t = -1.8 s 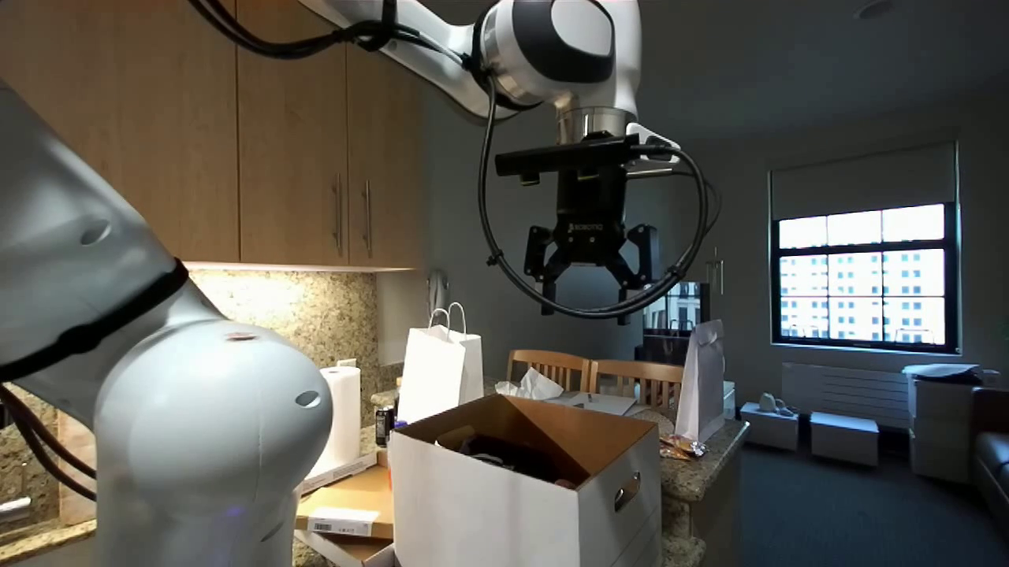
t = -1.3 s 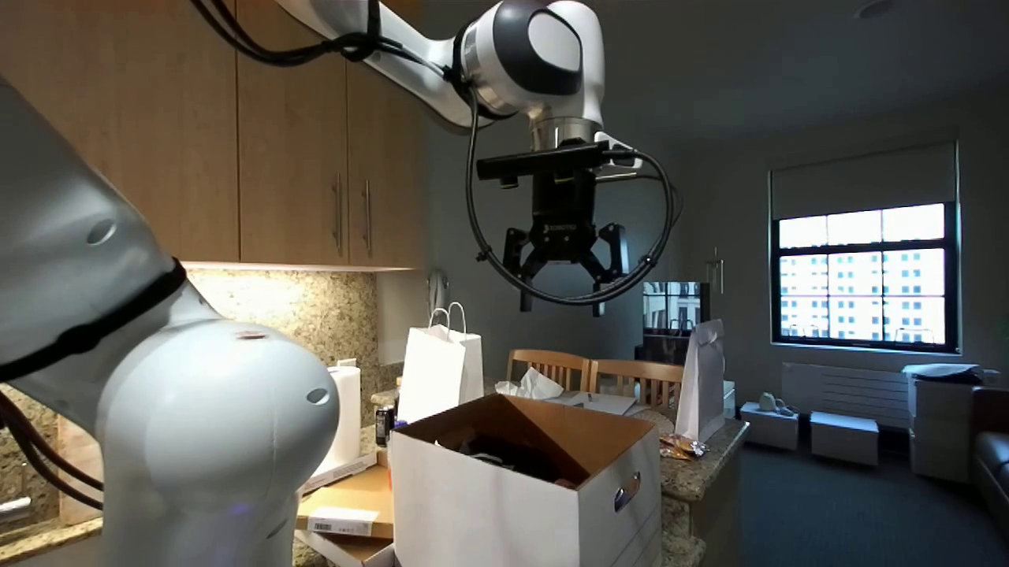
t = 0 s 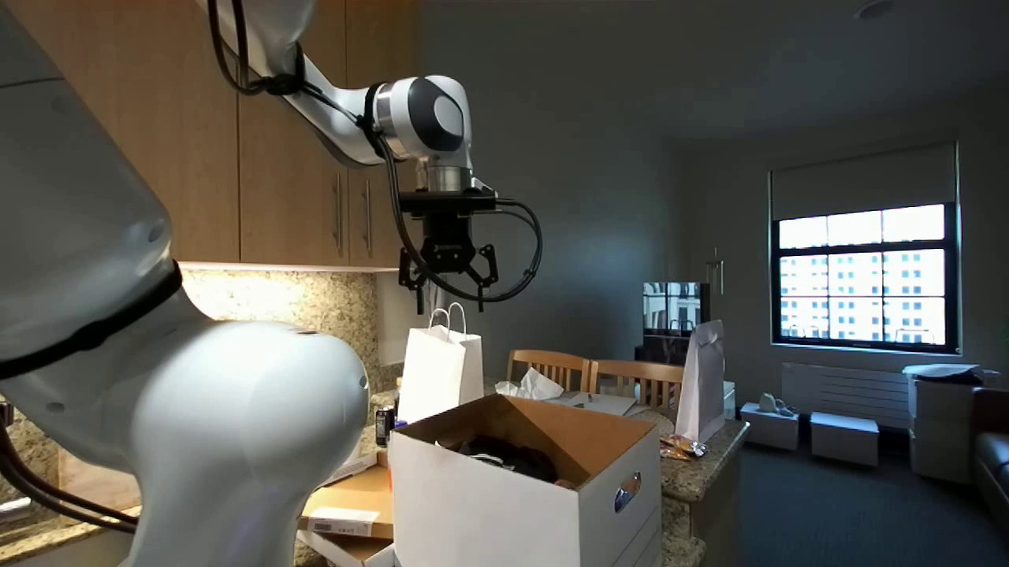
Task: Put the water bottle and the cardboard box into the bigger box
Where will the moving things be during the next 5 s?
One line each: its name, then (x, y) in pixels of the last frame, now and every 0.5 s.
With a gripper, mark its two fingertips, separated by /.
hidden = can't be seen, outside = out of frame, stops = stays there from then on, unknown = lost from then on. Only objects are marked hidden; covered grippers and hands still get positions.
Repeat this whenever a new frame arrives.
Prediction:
gripper: (480, 312)/(425, 314) (487, 305)/(434, 308) (480, 313)/(429, 316) (453, 326)/(407, 331) (450, 326)/(405, 330) (446, 335)/(402, 338) (412, 342)/(370, 349) (403, 343)/(365, 356) (409, 338)/(371, 351) (420, 335)/(383, 349) (408, 357)/(374, 369)

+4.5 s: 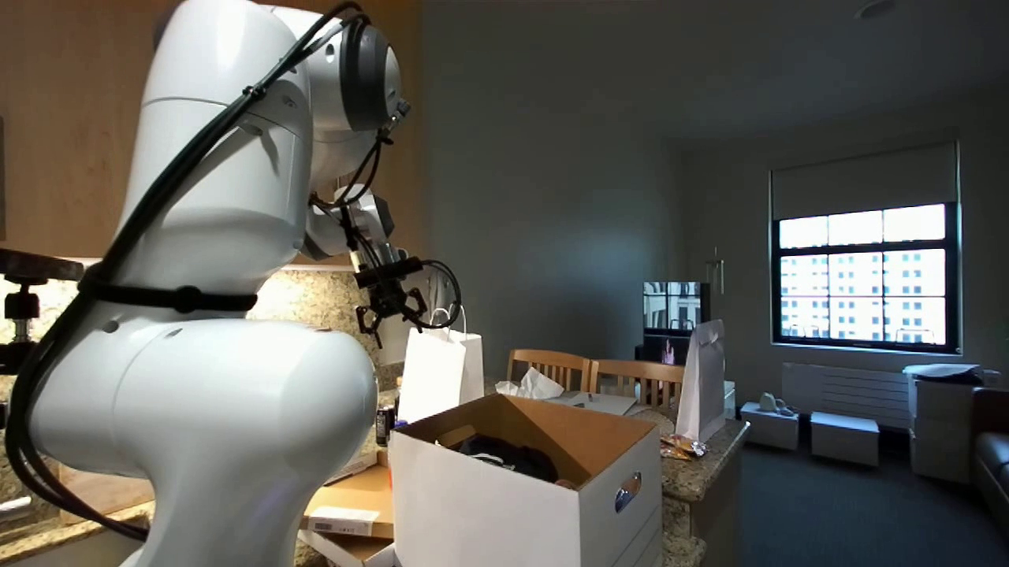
gripper: (419, 334)/(383, 348) (409, 357)/(375, 369) (402, 371)/(368, 379) (422, 387)/(388, 395) (420, 393)/(386, 400) (410, 407)/(376, 412) (414, 414)/(382, 419) (418, 423)/(387, 428) (413, 428)/(391, 431) (394, 413)/(388, 414) (396, 403)/(382, 405)

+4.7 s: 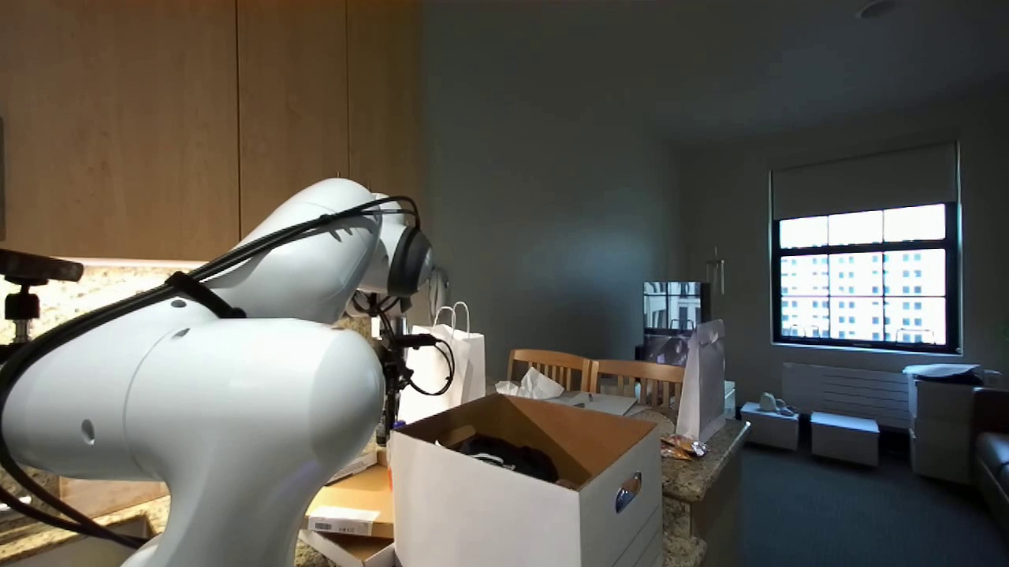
clear water bottle with blue cap: (400, 463) (400, 463) (400, 463) (400, 463) (400, 463) (400, 463) (401, 463) (399, 460) (393, 450) (388, 436) (388, 409)
gripper: (393, 409)/(389, 410) (394, 401)/(374, 403) (399, 383)/(365, 384) (419, 407)/(389, 404) (420, 426)/(391, 420) (412, 434)/(389, 429) (407, 430)/(397, 429) (406, 430)/(395, 429) (390, 416)/(379, 416) (386, 397)/(375, 398) (389, 370)/(377, 371)

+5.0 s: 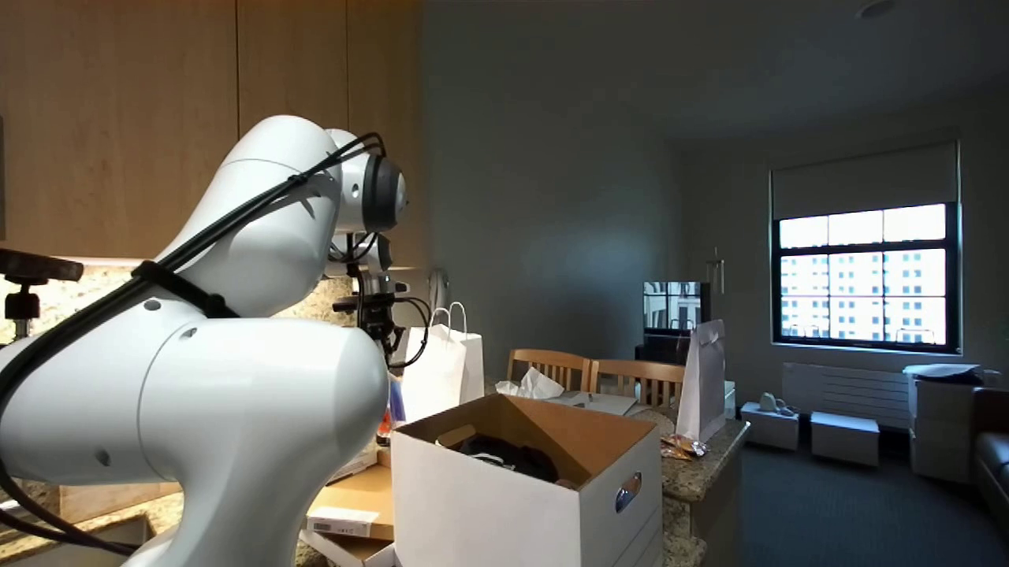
clear water bottle with blue cap: (388, 409) (383, 368) (431, 328) (483, 292) (536, 321) (557, 358) (580, 398) (586, 424) (609, 446) (618, 457) (618, 457)
gripper: (389, 370)/(377, 371) (382, 331)/(370, 333) (409, 273)/(396, 276) (480, 251)/(467, 254) (536, 280)/(521, 282) (562, 317)/(546, 316) (589, 351)/(572, 348) (595, 379)/(578, 376) (599, 383)/(579, 380) (611, 380)/(569, 374) (608, 376)/(561, 369)

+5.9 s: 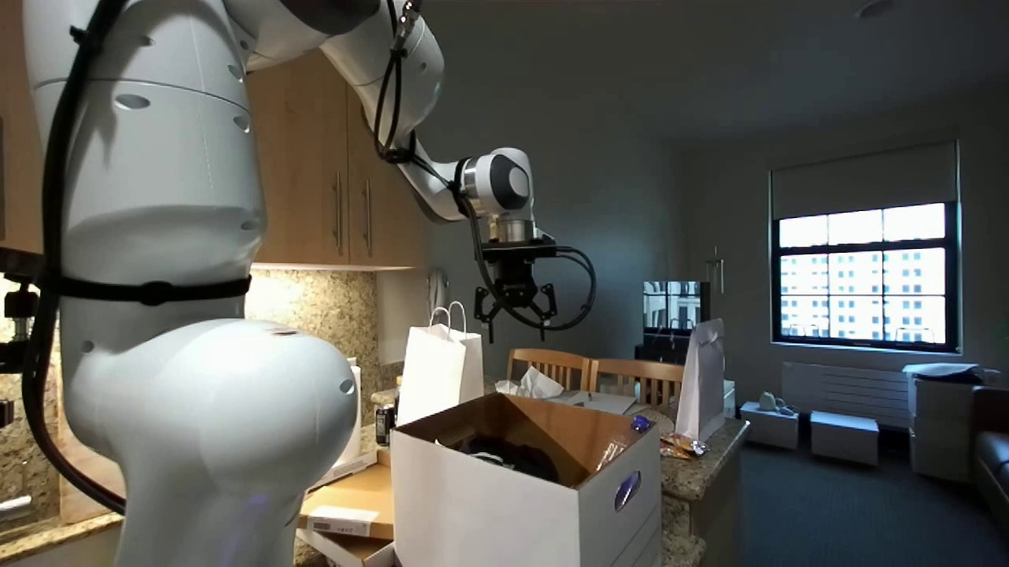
gripper: (540, 342)/(494, 345) (483, 351)/(440, 358) (446, 350)/(408, 359) (412, 363)/(375, 371) (417, 362)/(379, 370) (392, 402)/(354, 413) (364, 417)/(324, 429) (314, 469)/(270, 485) (310, 482)/(267, 501) (324, 483)/(284, 504) (340, 474)/(303, 495)

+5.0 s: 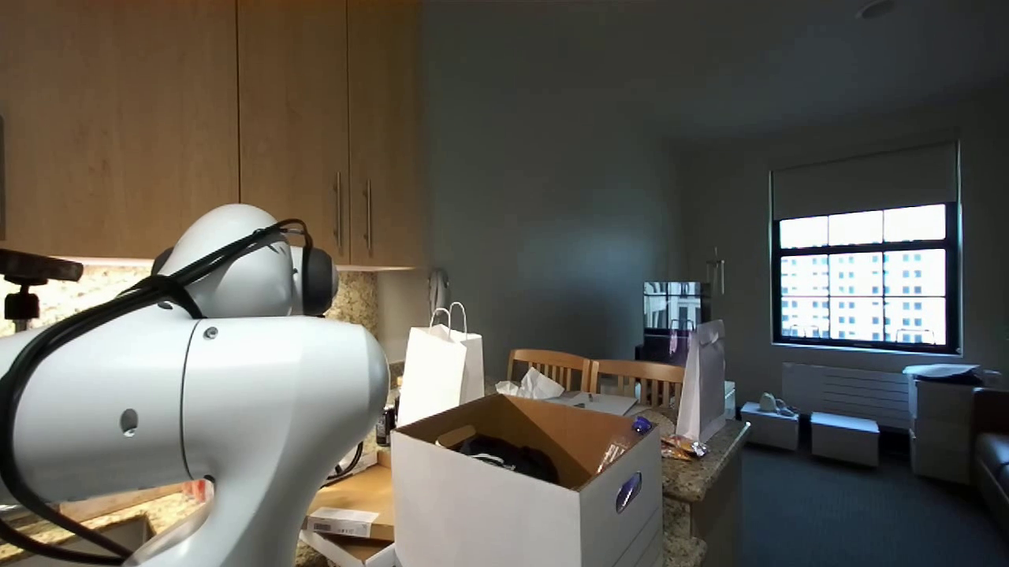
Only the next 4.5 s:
small brown cardboard box with white label: (356, 501) (358, 500) (360, 500) (358, 495) (348, 481) (337, 450) (347, 406) (392, 372) (436, 349) (467, 351)
gripper: (340, 474)/(303, 495) (341, 483)/(306, 505) (354, 489)/(320, 513) (353, 492)/(332, 509) (352, 465)/(342, 474) (337, 418)/(330, 424) (348, 365)/(341, 370) (390, 331)/(383, 336) (441, 307)/(433, 311) (475, 318)/(467, 320)

